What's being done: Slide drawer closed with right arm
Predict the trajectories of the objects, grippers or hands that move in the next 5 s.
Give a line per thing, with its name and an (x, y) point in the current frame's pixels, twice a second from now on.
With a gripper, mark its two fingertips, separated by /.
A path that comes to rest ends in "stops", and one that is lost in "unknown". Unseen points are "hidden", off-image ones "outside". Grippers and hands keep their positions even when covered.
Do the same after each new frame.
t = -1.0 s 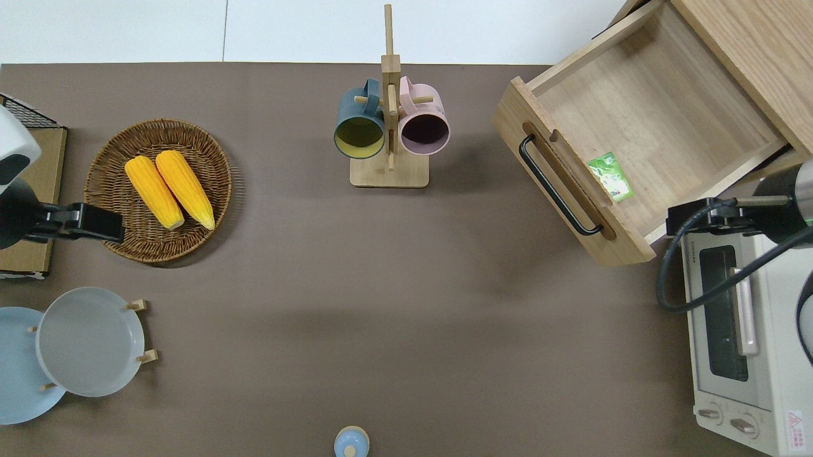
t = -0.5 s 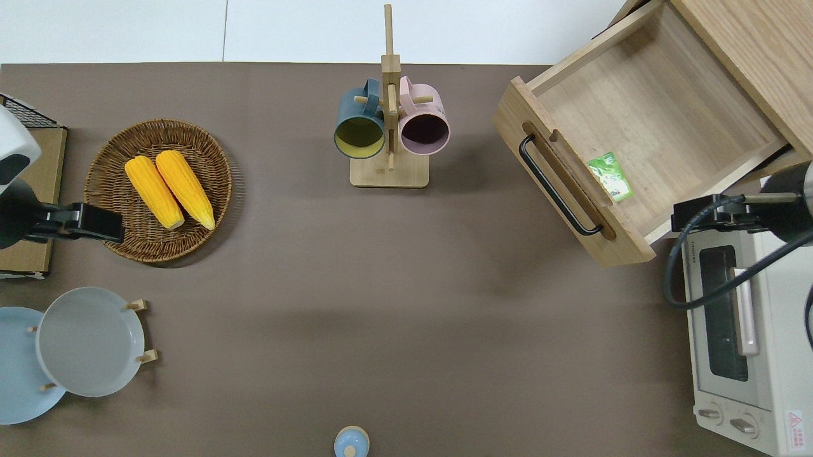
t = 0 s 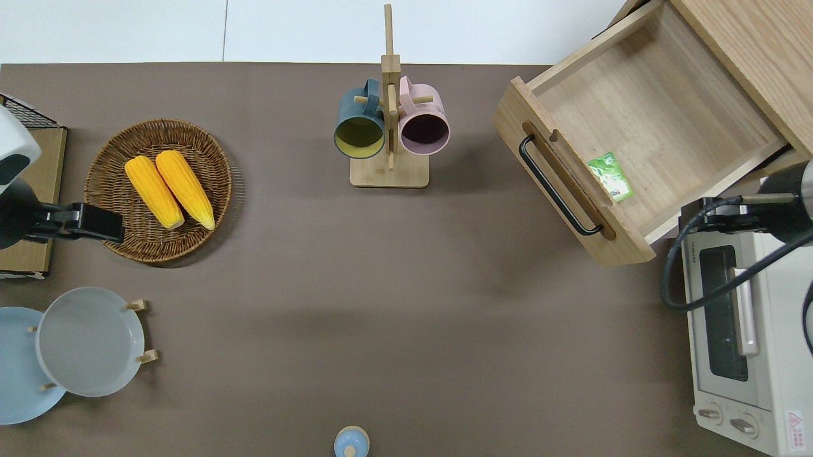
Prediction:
wooden drawer with black handle: (645, 135) (645, 135) (645, 135) (645, 135) (645, 135) (645, 135) (645, 135) (645, 135) (647, 134) (655, 128) (677, 113)
robot's right gripper: (725, 227)/(682, 226) (701, 229)/(700, 229) (694, 230)/(693, 230) (693, 231)/(693, 231) (642, 242)/(641, 241) (567, 237)/(567, 237) (516, 229)/(516, 228) (508, 231)/(508, 231) (519, 217)/(519, 217) (531, 206)/(531, 206) (550, 186)/(550, 186)

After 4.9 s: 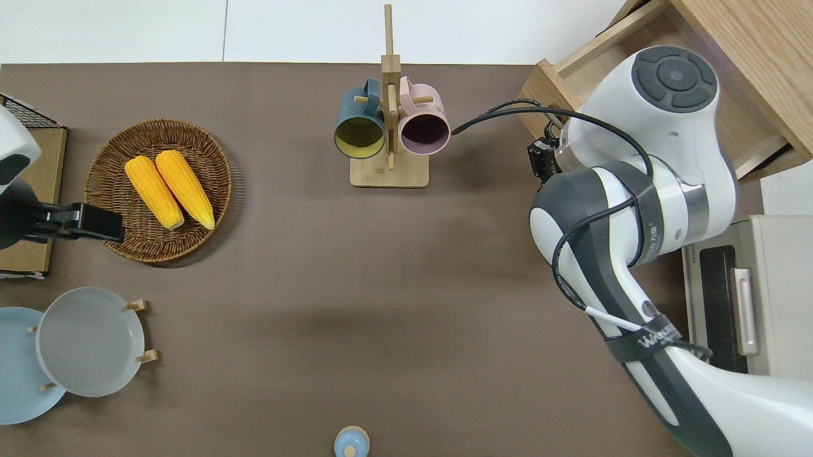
wooden drawer with black handle: (671, 117) (695, 101) (727, 80) (754, 61) (773, 49) (780, 44) stops
robot's right gripper: (544, 192)/(544, 191) (566, 169)/(566, 169) (604, 154)/(603, 154) (637, 145)/(636, 145) (661, 138)/(661, 137) (662, 138)/(662, 137) (644, 138)/(644, 138) (570, 147)/(570, 147) (554, 172)/(553, 172) (614, 188)/(614, 188) (675, 210)/(675, 210)

